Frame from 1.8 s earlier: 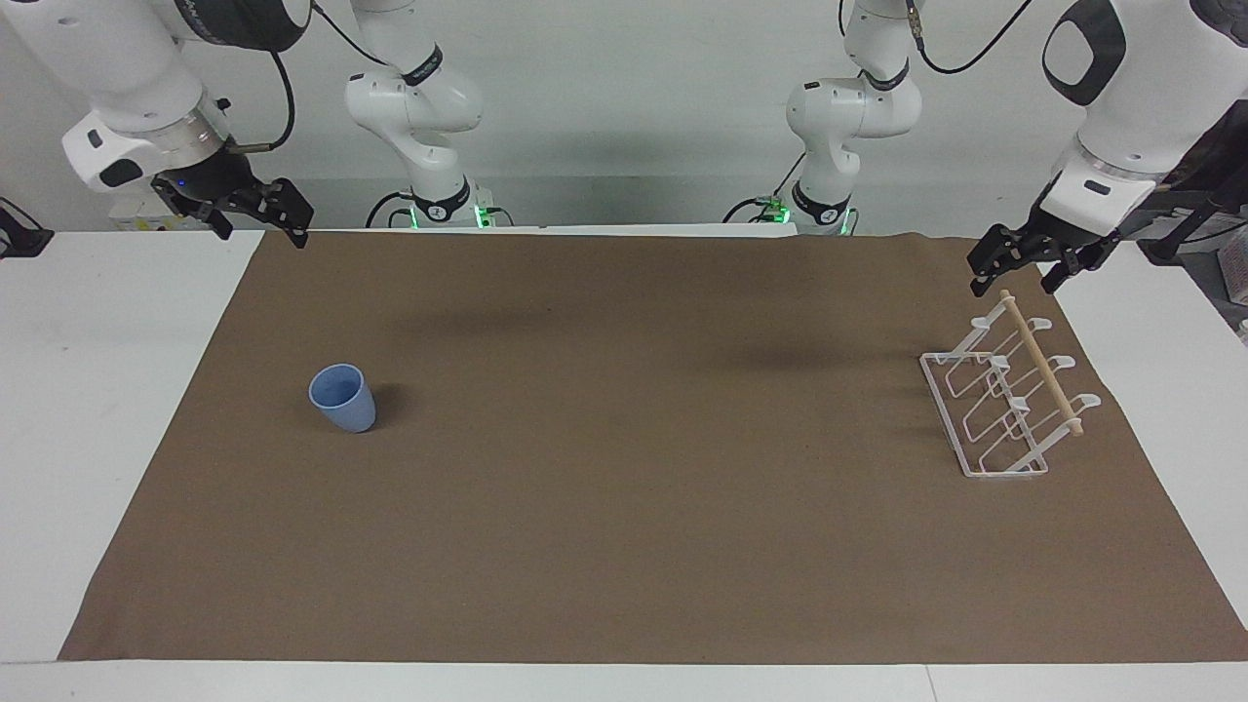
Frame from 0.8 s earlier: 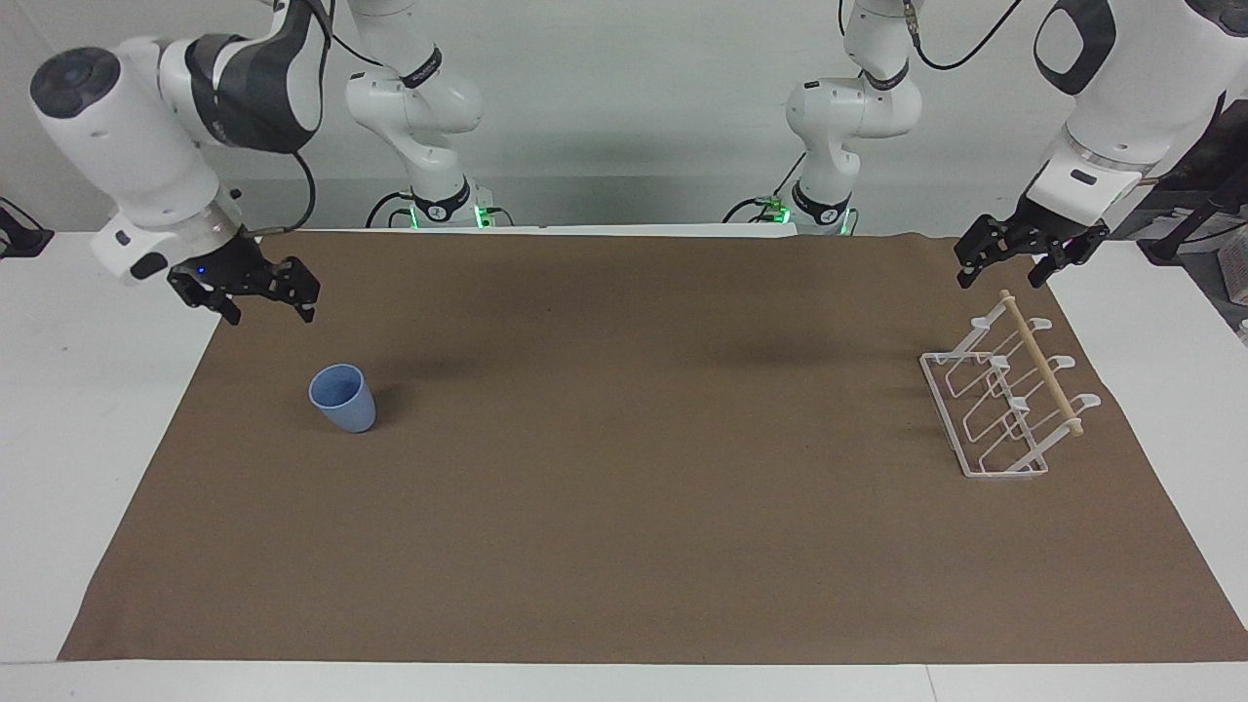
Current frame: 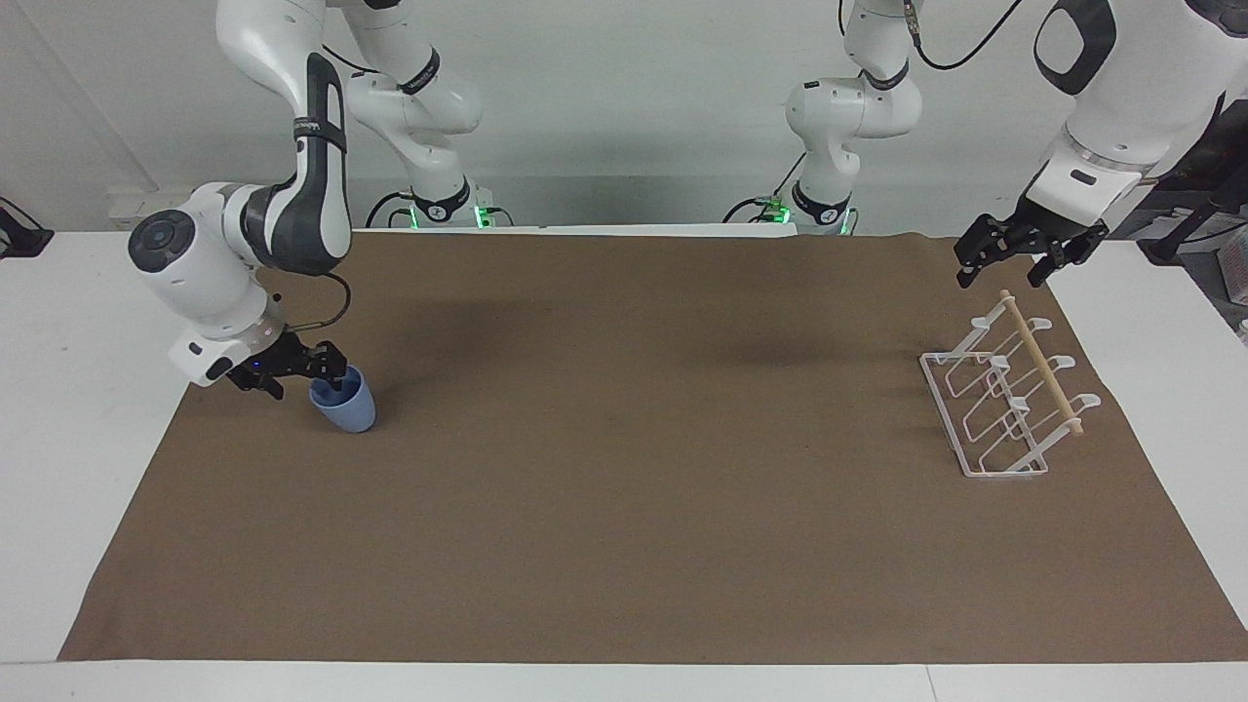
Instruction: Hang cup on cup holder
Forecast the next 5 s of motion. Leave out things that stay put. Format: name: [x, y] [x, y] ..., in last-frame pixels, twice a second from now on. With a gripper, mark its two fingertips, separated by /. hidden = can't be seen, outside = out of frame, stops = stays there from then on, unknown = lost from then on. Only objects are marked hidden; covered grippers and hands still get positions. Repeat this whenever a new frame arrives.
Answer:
blue plastic cup: [343, 398] [345, 398] [364, 377] [437, 310] [536, 255] [627, 245] [688, 245] stops
robot's left gripper: [966, 281]/[1032, 280] [969, 281]/[1035, 279] [971, 281]/[1037, 279] [971, 280]/[1036, 278] [959, 280]/[1021, 275] [859, 299]/[889, 276] [758, 291]/[769, 254] [751, 287]/[757, 246] [753, 279]/[753, 236] [737, 273]/[737, 229] [734, 279]/[728, 235]
robot's right gripper: [282, 393]/[337, 385] [309, 398]/[327, 394] [325, 387]/[328, 386] [416, 309]/[418, 308] [498, 256]/[500, 255] [602, 250]/[603, 250] [672, 242]/[673, 242] stops

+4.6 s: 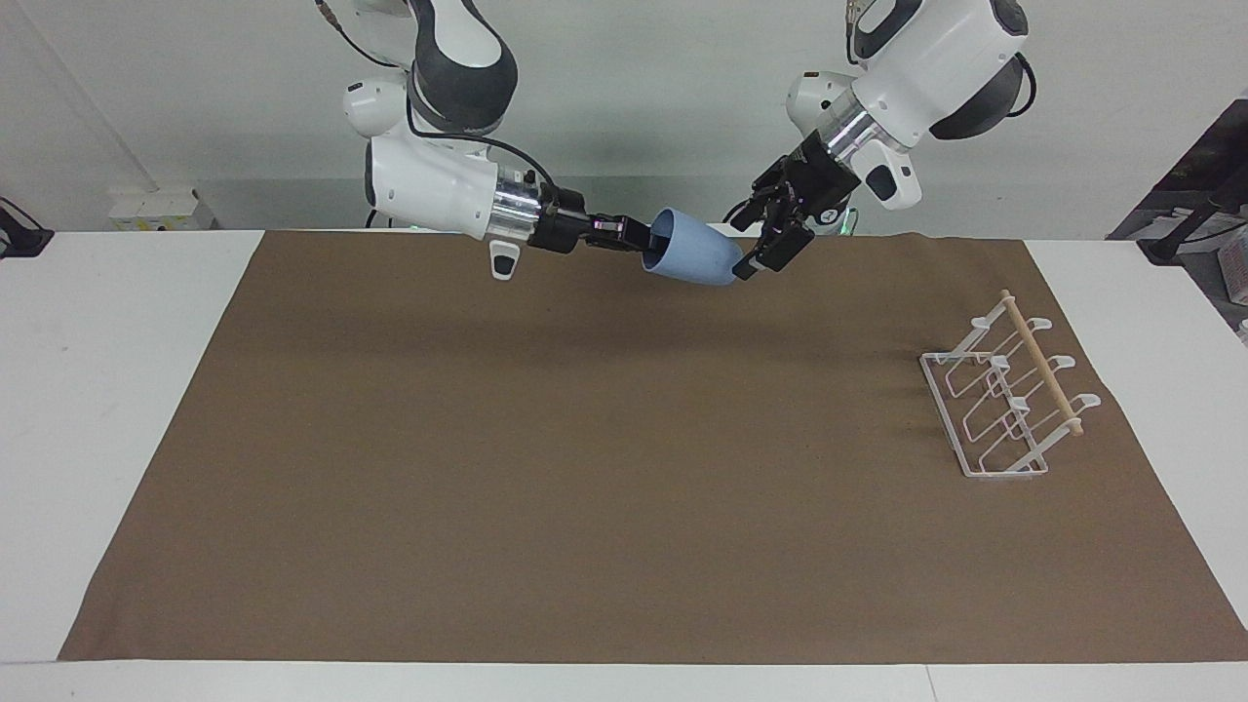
blue plastic cup: [692, 248] [692, 248] [688, 252] [686, 252] [684, 251] [695, 255] [786, 281] [956, 307] [1055, 340] [1051, 366] [1048, 387]
robot's left gripper: [739, 273]/[737, 229] [724, 279]/[718, 235] [717, 291]/[704, 245] [693, 294]/[685, 254] [690, 292]/[683, 255] [691, 292]/[684, 255] [797, 321]/[787, 283] [996, 332]/[976, 294] [1091, 365]/[1065, 326] [1080, 400]/[1059, 358] [1083, 408]/[1062, 366]
robot's right gripper: [669, 247]/[670, 246] [669, 247]/[670, 247] [667, 250]/[668, 250] [666, 251]/[668, 251] [665, 250]/[669, 250] [641, 251]/[668, 247] [545, 275]/[595, 266] [392, 272]/[454, 274] [301, 227]/[369, 238] [273, 245]/[341, 257] [272, 231]/[342, 242]

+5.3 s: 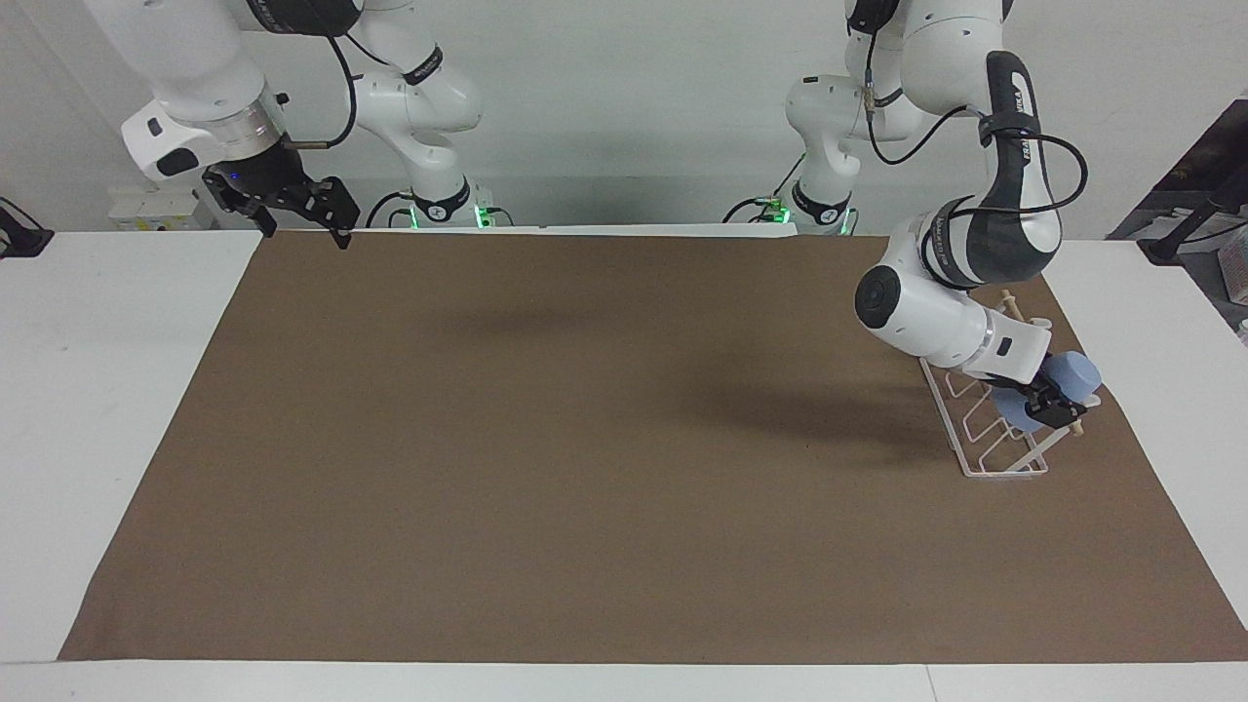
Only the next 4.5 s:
blue plastic cup: [1045, 392] [1051, 402] [1035, 407] [996, 425] stops
robot's left gripper: [1082, 411]/[1061, 369] [1087, 420]/[1067, 379] [1071, 425]/[1054, 383] [1067, 429]/[1046, 377] [1060, 428]/[1039, 374] [1088, 402]/[1070, 341] [1043, 357]/[1044, 300] [1000, 346]/[1030, 302] [982, 331]/[1040, 310] [1001, 314]/[1065, 308]

